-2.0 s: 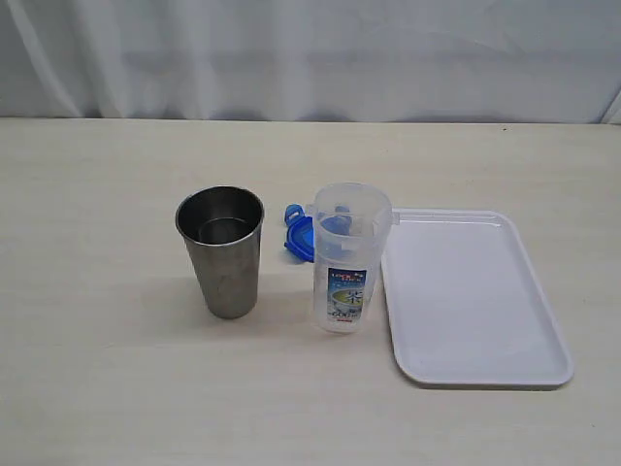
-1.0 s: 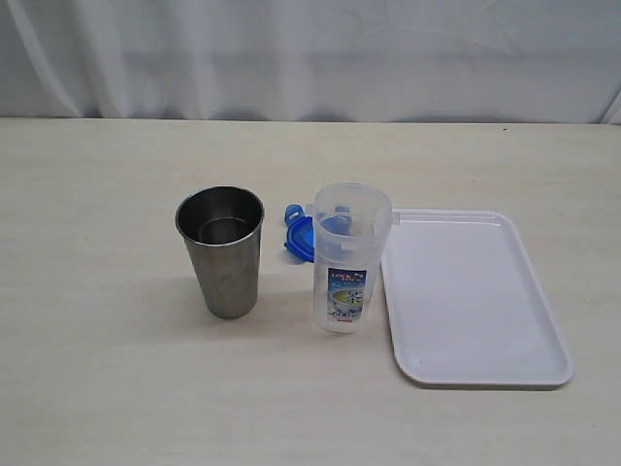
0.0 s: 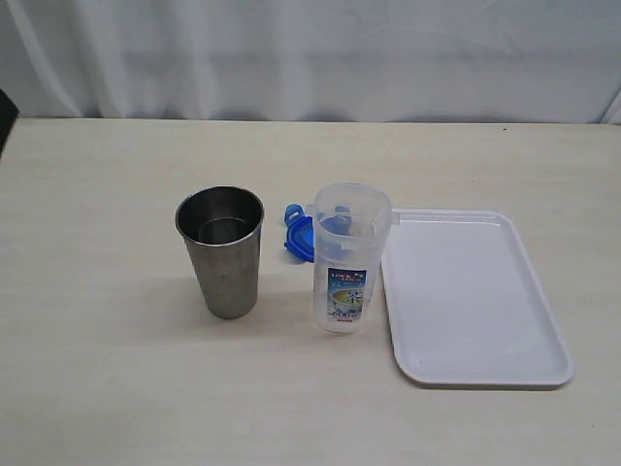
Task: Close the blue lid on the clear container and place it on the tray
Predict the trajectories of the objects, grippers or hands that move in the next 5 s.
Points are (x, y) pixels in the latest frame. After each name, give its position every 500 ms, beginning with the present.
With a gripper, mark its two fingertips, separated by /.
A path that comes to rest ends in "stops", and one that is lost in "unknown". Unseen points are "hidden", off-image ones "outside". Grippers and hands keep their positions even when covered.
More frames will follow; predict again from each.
robot's left gripper: outside/(3, 98) (60, 182)/(140, 218) (99, 238)/(167, 269) (123, 235)/(185, 275) (151, 245)/(204, 293) (170, 230)/(218, 283) (201, 218)/(242, 276) (217, 212)/(257, 271) (225, 205)/(266, 264) (221, 203)/(264, 258) (227, 204)/(270, 259)

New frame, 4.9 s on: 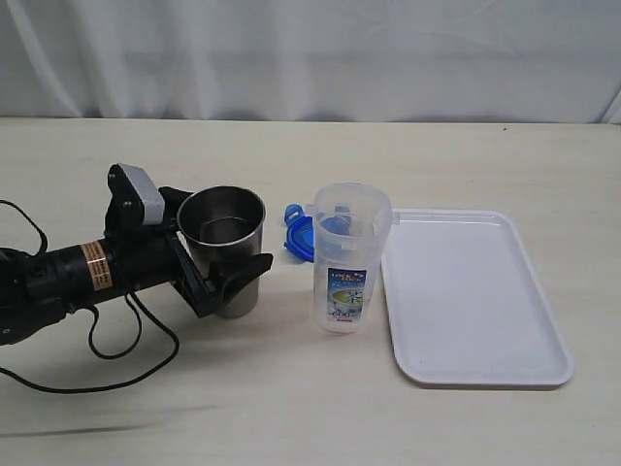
stainless steel cup: (224, 249) (225, 248) (224, 236) (241, 195) (284, 130) (314, 120) (320, 125) stops
robot's left gripper: (227, 204)/(270, 260) (225, 202)/(269, 256) (231, 209)/(265, 252) (234, 140)/(272, 178) (287, 80)/(326, 123) (325, 79)/(358, 136) (332, 89)/(356, 156) (334, 85)/(354, 158) (332, 87)/(348, 162) stops

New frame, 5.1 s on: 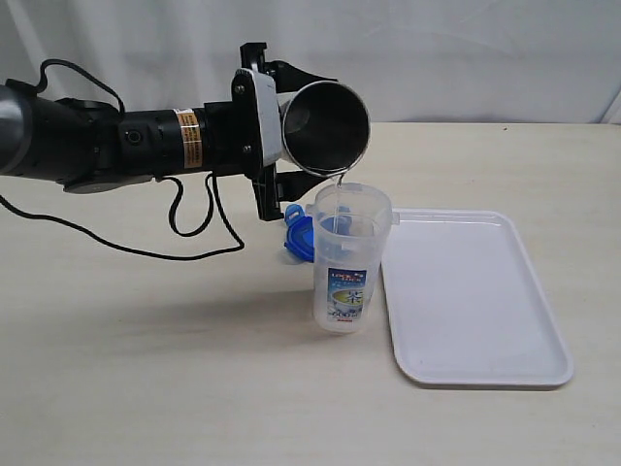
stainless steel cup: (323, 129) (324, 131) (325, 133) (325, 134) (325, 134) (322, 125) (245, 93) (194, 83) (193, 108) stops
robot's left gripper: (336, 85)/(343, 163) (338, 85)/(342, 163) (339, 85)/(341, 162) (339, 85)/(340, 162) (340, 85)/(340, 162) (334, 85)/(346, 161) (236, 56)/(286, 89) (165, 46)/(214, 57) (182, 81)/(226, 91) stops

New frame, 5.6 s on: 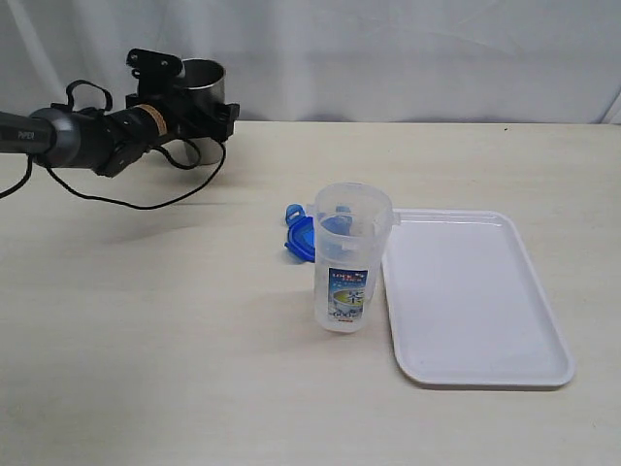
robot's left gripper: (191, 96)/(241, 109) (188, 116)/(239, 126) (175, 126)/(227, 136) (152, 128)/(207, 140) (109, 79)/(174, 97) (40, 30)/(120, 58) (3, 100)/(91, 104) (98, 148)/(142, 147) (192, 187)/(232, 197) (237, 181)/(276, 194) (245, 177)/(273, 188)

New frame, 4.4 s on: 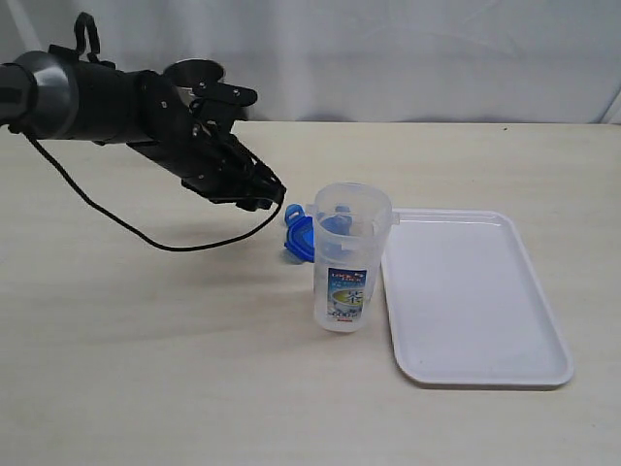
blue plastic lid: (317, 235) (317, 235) (317, 235) (317, 235) (317, 235) (317, 235) (306, 229) (277, 215) (190, 236) (167, 256) (151, 224)
robot's left gripper: (236, 188)/(275, 201) (246, 176)/(271, 185) (269, 192)/(301, 208) (283, 204)/(312, 222) (292, 204)/(312, 216) (292, 203)/(311, 215) (304, 213)/(306, 214) (275, 207)/(277, 208) (150, 223)/(152, 223) (136, 251)/(138, 252) (133, 226)/(135, 226)

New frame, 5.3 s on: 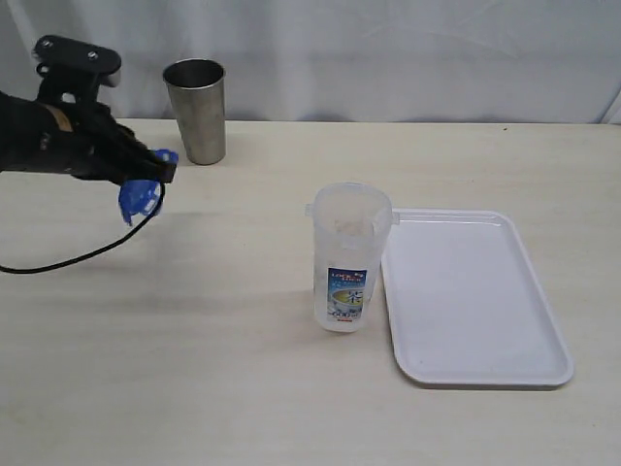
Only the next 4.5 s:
blue plastic lid: (144, 188) (237, 165) (331, 141) (352, 142) (354, 150) (358, 157) (363, 158) stops
robot's left gripper: (139, 159)/(141, 159) (275, 57)/(277, 59) (353, 93)/(354, 96) (338, 107)/(338, 110) (367, 117)/(367, 121) (363, 136)/(363, 139) (371, 134)/(372, 137) stops

